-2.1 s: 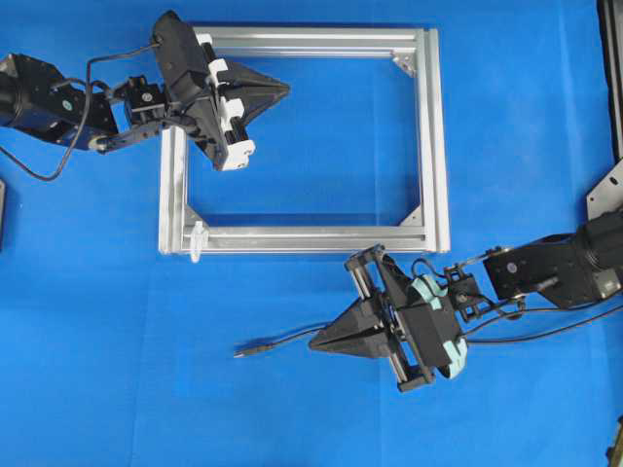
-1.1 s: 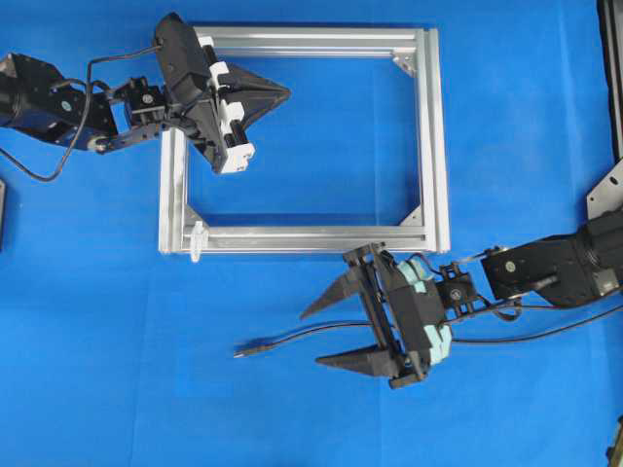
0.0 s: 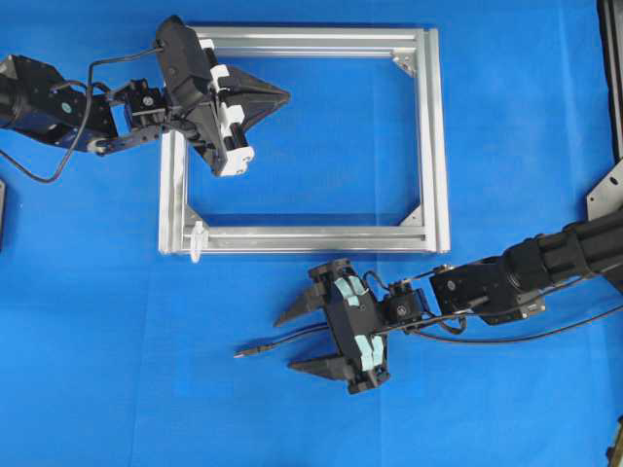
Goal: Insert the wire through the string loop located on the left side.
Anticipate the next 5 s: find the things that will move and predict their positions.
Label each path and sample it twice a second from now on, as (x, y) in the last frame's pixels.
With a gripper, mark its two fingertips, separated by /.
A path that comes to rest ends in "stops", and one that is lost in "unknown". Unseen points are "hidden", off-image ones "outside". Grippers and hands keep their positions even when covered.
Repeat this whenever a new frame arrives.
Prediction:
black wire with plug: (426, 335) (426, 339) (427, 338) (426, 329) (426, 329) (426, 329) (425, 320) (421, 297) (421, 278) (416, 274) (409, 279)
robot's right gripper: (287, 375)/(275, 328) (282, 352)/(281, 351) (286, 350)/(286, 349) (286, 340)/(285, 339) (286, 340)/(286, 339) (286, 340)/(286, 339) (286, 339)/(286, 338) (276, 294)/(276, 293) (270, 237)/(270, 236) (266, 237)/(266, 236) (249, 244)/(249, 243)

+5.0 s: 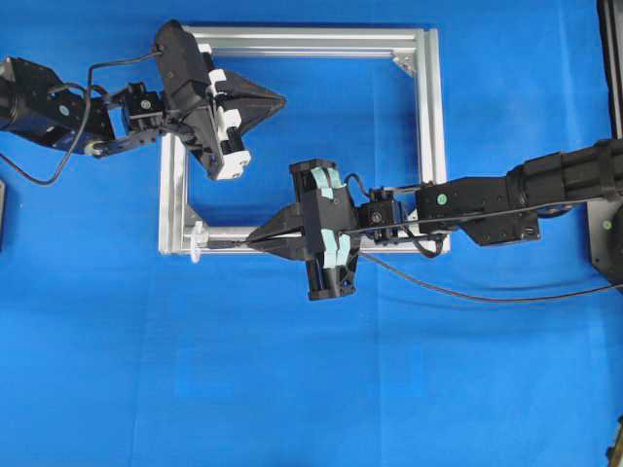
black wire with plug: (409, 279) (409, 279) (409, 279) (409, 279) (409, 279) (404, 279) (390, 280) (383, 283) stops
robot's left gripper: (281, 100)/(282, 104) (281, 100)/(282, 104) (281, 100)/(282, 104) (281, 100)/(282, 104) (281, 101)/(282, 105) (281, 101)/(282, 105) (277, 102)/(278, 106) (276, 102)/(278, 106) (217, 110)/(219, 114) (149, 116)/(150, 120) (148, 141)/(149, 145)
robot's right gripper: (249, 244)/(249, 243) (249, 244)/(249, 243) (249, 244)/(249, 243) (249, 244)/(249, 243) (249, 244)/(249, 243) (245, 244)/(245, 243) (208, 246)/(208, 245) (198, 246)/(198, 245) stops

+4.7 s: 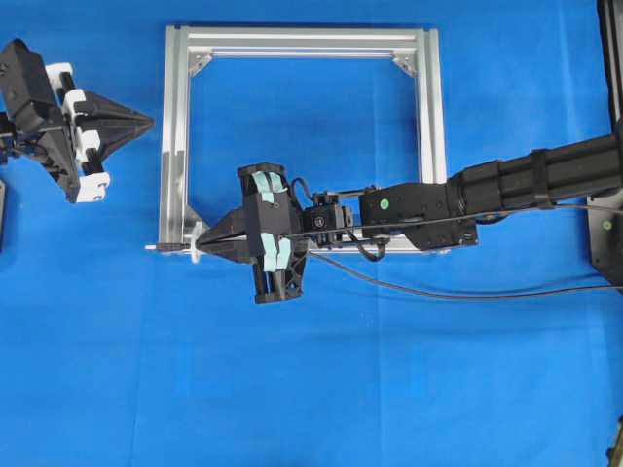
robot's left gripper: (145, 121)/(147, 125) (146, 179)/(146, 183) (140, 223)/(139, 228) (141, 211)/(136, 248) (147, 204)/(135, 272) (169, 214)/(159, 279) (170, 214)/(160, 278) (171, 216)/(162, 276) (172, 242)/(170, 252) stops
robot's right gripper: (198, 246)/(198, 245) (198, 246)/(198, 245) (198, 246)/(198, 245) (198, 246)/(198, 245) (198, 246)/(198, 245) (198, 246)/(198, 245) (198, 246)/(198, 245) (198, 246)/(198, 245) (198, 246)/(198, 245) (198, 250)/(197, 241) (197, 276)/(198, 211)

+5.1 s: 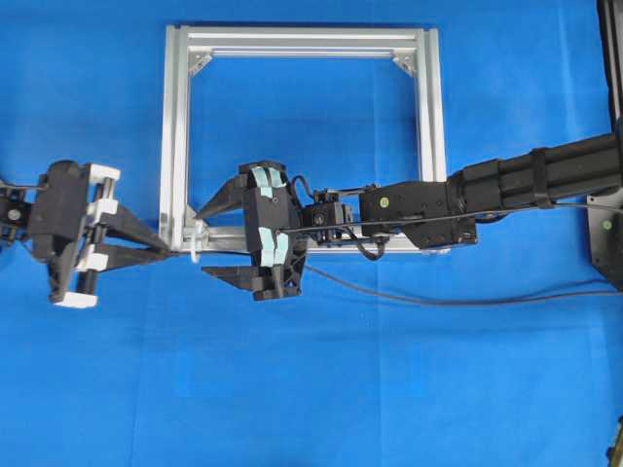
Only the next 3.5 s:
black wire with plug: (377, 294) (357, 302) (342, 300) (341, 300) (357, 280) stops
robot's left gripper: (161, 248)/(159, 258) (104, 248)/(101, 258) (79, 245)/(76, 255) (83, 245)/(80, 256) (89, 220)/(76, 277) (86, 220)/(73, 271) (78, 195)/(66, 250) (79, 193)/(67, 248)
robot's right gripper: (197, 275)/(198, 211) (197, 276)/(198, 212) (198, 277)/(198, 213) (198, 279)/(198, 214) (198, 279)/(198, 214) (196, 274)/(197, 206) (196, 252)/(198, 178) (197, 247)/(200, 174)

